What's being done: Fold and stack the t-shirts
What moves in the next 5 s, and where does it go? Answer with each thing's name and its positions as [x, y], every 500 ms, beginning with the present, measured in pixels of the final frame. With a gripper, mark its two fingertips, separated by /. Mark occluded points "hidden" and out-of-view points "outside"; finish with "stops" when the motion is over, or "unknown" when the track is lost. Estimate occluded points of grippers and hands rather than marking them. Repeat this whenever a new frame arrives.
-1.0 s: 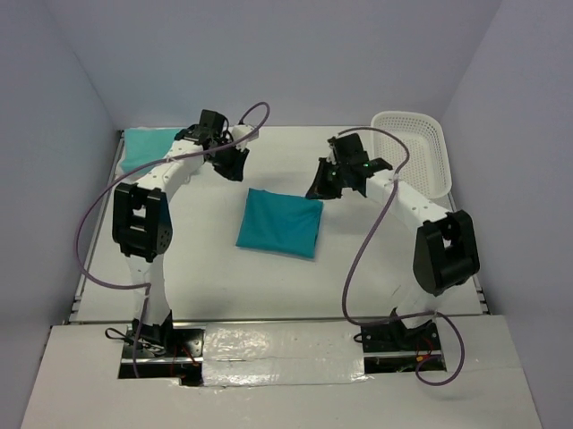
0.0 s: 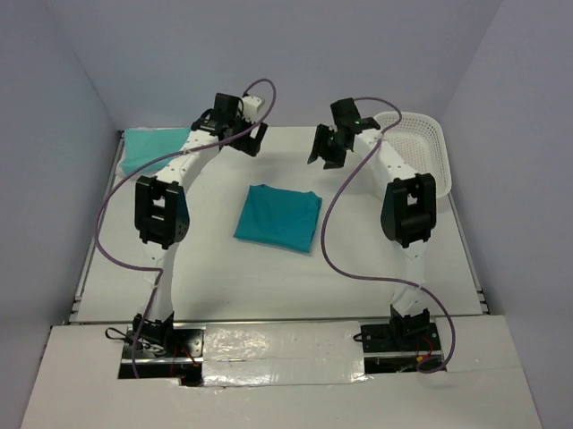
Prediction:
dark teal folded t-shirt: [278, 218] [278, 218] [275, 217] [269, 210] [219, 155] [190, 141] [164, 134] [162, 142] stops
robot's left gripper: [237, 138]/[259, 149] [235, 212]/[254, 216] [255, 218]/[264, 216] [253, 212]/[253, 212] [211, 148]/[211, 148] [192, 122]/[192, 122] [149, 129]/[149, 129] [149, 152]/[153, 152] [118, 150]/[138, 146] [98, 159]/[119, 158] [126, 267]/[147, 270]
robot's right gripper: [309, 163]/[324, 168] [313, 222]/[330, 229] [303, 225]/[314, 230] [309, 220]/[323, 226] [325, 203]/[341, 207] [330, 208]/[347, 212] [333, 211]/[350, 214] [332, 211]/[349, 214] [331, 212]/[348, 215] [333, 217]/[351, 220] [339, 250]/[356, 253]

